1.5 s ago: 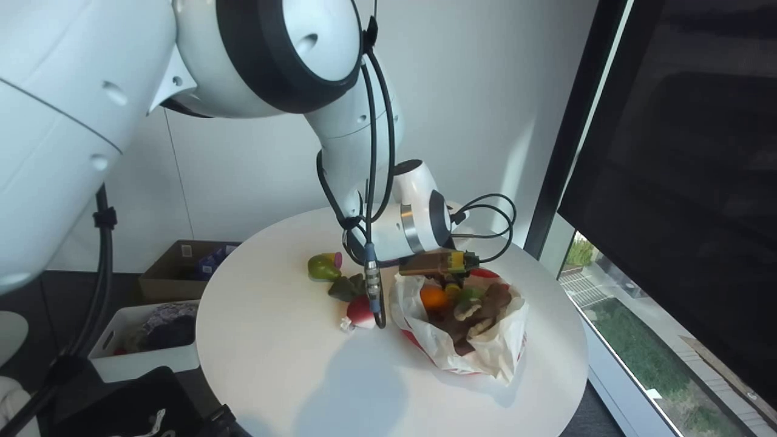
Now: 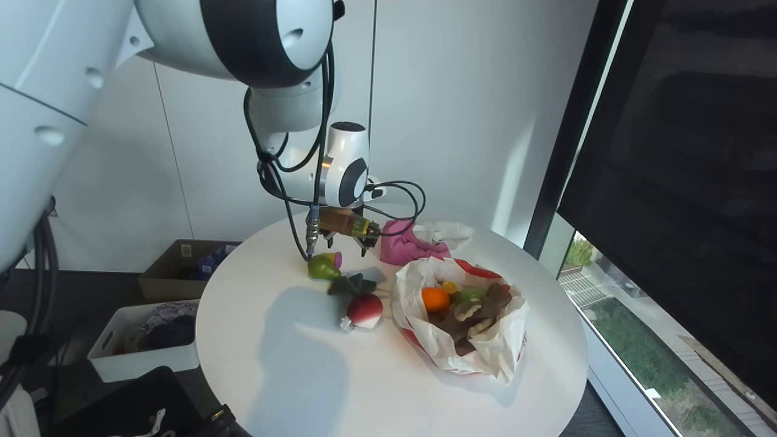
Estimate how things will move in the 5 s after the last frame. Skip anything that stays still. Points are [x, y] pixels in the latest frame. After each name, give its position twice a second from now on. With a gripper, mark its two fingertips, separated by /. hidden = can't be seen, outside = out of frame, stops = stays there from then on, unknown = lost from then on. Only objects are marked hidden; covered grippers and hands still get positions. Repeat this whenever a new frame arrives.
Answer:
green toy pear: [323, 268] hidden hidden hidden hidden hidden hidden hidden [455, 244] [469, 273] [472, 293]
gripper: [363, 254]/[332, 247] [328, 268]/[297, 260] [320, 267]/[288, 269] [325, 262]/[296, 274] [328, 249]/[302, 267] [323, 255]/[299, 273] [323, 256]/[305, 271] [383, 230]/[365, 246] [474, 236]/[453, 253] [492, 282]/[466, 293] [496, 273]/[462, 278]

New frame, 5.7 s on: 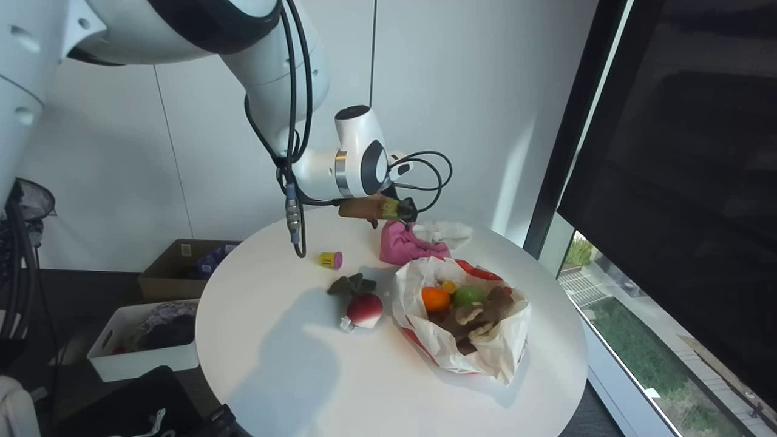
yellow tub with purple lid: [330, 261] [330, 260] [330, 260] [330, 260] [329, 259] [327, 258] [349, 249] [388, 234] [427, 219] [463, 259] [476, 296]
gripper: [408, 229]/[377, 227] [364, 259]/[335, 253] [348, 264]/[324, 257] [335, 257]/[310, 250] [334, 268]/[308, 262] [338, 267]/[312, 263] [341, 263]/[319, 261] [350, 253]/[334, 253] [432, 217]/[415, 220] [475, 262]/[457, 264] [487, 303]/[469, 303]

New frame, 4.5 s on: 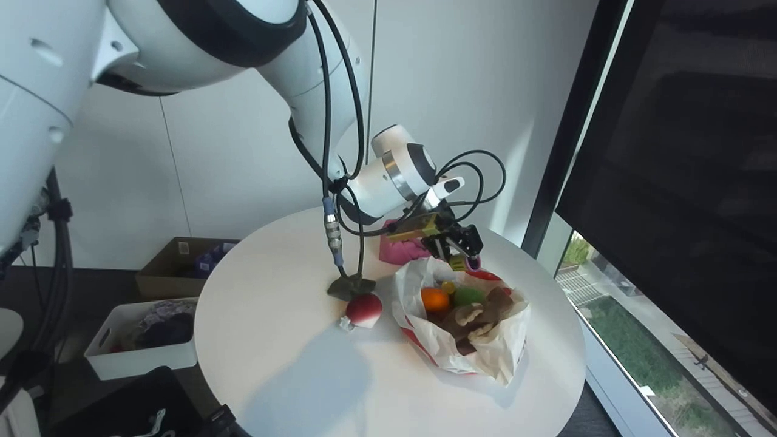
yellow tub with purple lid: [465, 262] [476, 299] [474, 300] [466, 300] [465, 300] [465, 300] [465, 300] [465, 300] [465, 300] [465, 299] hidden
gripper: [476, 266]/[458, 268] [488, 305]/[469, 304] [484, 304]/[457, 300] [471, 254]/[441, 250] [435, 268]/[410, 252] [432, 284]/[407, 265] [422, 287]/[398, 269] [424, 291]/[399, 275] [416, 288]/[405, 281] [414, 283]/[414, 282] [416, 251]/[416, 251]

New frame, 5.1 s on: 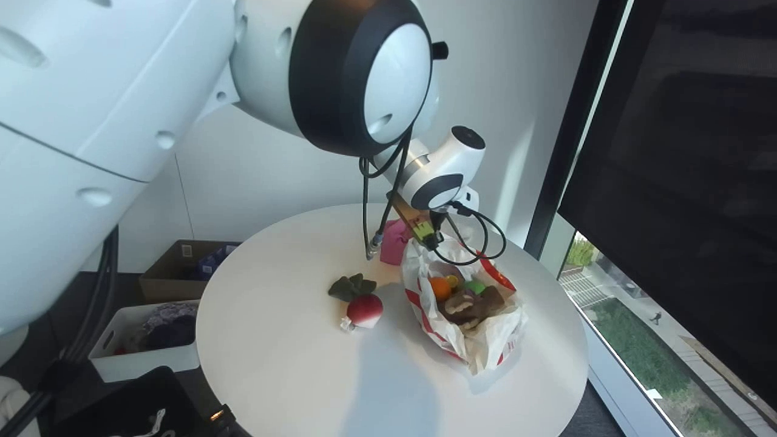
green toy pear: [476, 288] [465, 283] stops
white and red plastic bag: [464, 305] [456, 299] [457, 288] stops
brown plush animal: [470, 307] [463, 303] [464, 301] [454, 305] stops
gripper: [416, 243]/[415, 242] [409, 240]/[408, 240] [413, 217]/[412, 217] [428, 251]/[412, 242] [430, 238]/[400, 231] [410, 222]/[380, 216] [383, 236]/[351, 229] [371, 276]/[336, 271] [371, 302]/[335, 299] [384, 309]/[349, 312] [379, 306]/[361, 309]

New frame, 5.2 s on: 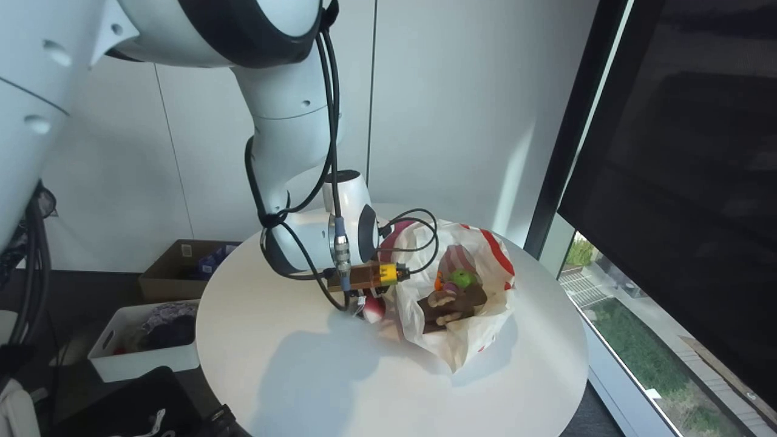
red plush radish with green leaves: [368, 300] [367, 254] [432, 193] [447, 212] [463, 230] [472, 247] [460, 253] [447, 260] [439, 262] [438, 263] [441, 271]
gripper: [375, 302]/[365, 304] [371, 253]/[364, 253] [438, 194]/[431, 194] [479, 209]/[472, 212] [484, 224]/[478, 229] [483, 253]/[477, 258] [475, 262]/[469, 266] [451, 269]/[445, 271] [445, 266]/[437, 266] [450, 250]/[424, 248] [445, 210]/[412, 207]

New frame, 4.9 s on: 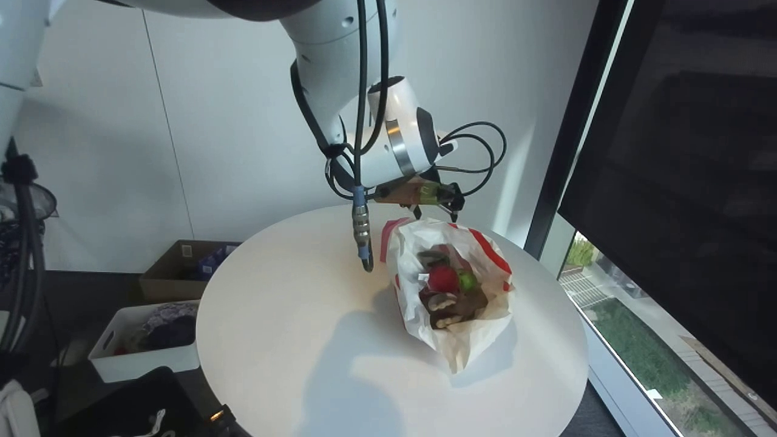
pink cloth: [409, 244] [409, 244] [409, 244] [409, 244] [409, 244] [409, 244] hidden hidden hidden [416, 187] [436, 171]
gripper: [453, 218]/[420, 217] [418, 207]/[387, 204] [402, 229]/[372, 228] [398, 210]/[369, 213] [406, 229]/[378, 233] [409, 243]/[382, 246] [410, 247]/[395, 248] [405, 245]/[401, 245] [407, 215]/[404, 215] [408, 176]/[404, 175] [430, 149]/[426, 148]

